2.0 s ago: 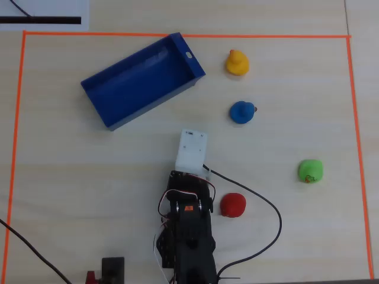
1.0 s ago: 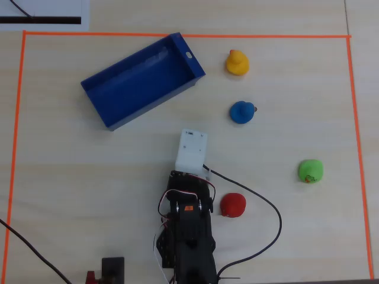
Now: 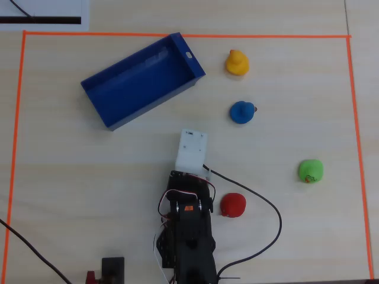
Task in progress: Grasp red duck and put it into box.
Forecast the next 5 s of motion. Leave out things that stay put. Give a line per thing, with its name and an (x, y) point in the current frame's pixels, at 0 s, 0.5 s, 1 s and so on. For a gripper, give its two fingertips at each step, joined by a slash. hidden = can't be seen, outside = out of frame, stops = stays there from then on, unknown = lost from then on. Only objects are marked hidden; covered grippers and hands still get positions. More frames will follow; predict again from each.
gripper: (185, 176)/(185, 176) (185, 176)/(185, 176) (185, 176)/(185, 176) (218, 144)/(214, 142) (266, 156)/(254, 148) (280, 187)/(265, 177) (262, 193)/(244, 178) (270, 184)/(246, 163) (265, 186)/(243, 167) (257, 200)/(235, 181) (247, 208)/(225, 190)

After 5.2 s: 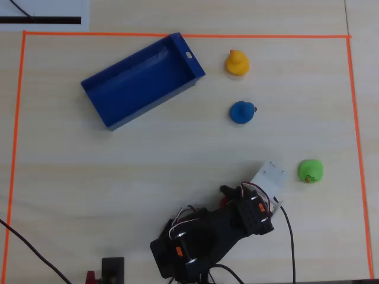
red rubber duck: (233, 205) hidden hidden hidden hidden hidden hidden hidden (200, 109) (154, 87) hidden
gripper: (247, 210)/(225, 191) (247, 213)/(225, 195) (245, 210)/(224, 191) (243, 214)/(222, 193) (241, 214)/(220, 194) (241, 214)/(236, 210) (243, 209)/(238, 205) (236, 159)/(231, 155) (202, 106)/(198, 102) (148, 82)/(143, 78) (133, 79)/(128, 76)

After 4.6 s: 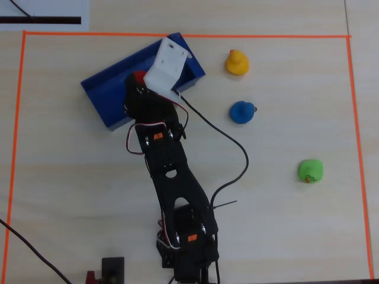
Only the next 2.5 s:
red rubber duck: (142, 82) hidden (132, 96) stops
gripper: (141, 78)/(135, 75) (137, 87)/(126, 83) (166, 72)/(161, 68) (187, 110)/(187, 110) (191, 134)/(191, 134) (186, 176)/(186, 176)

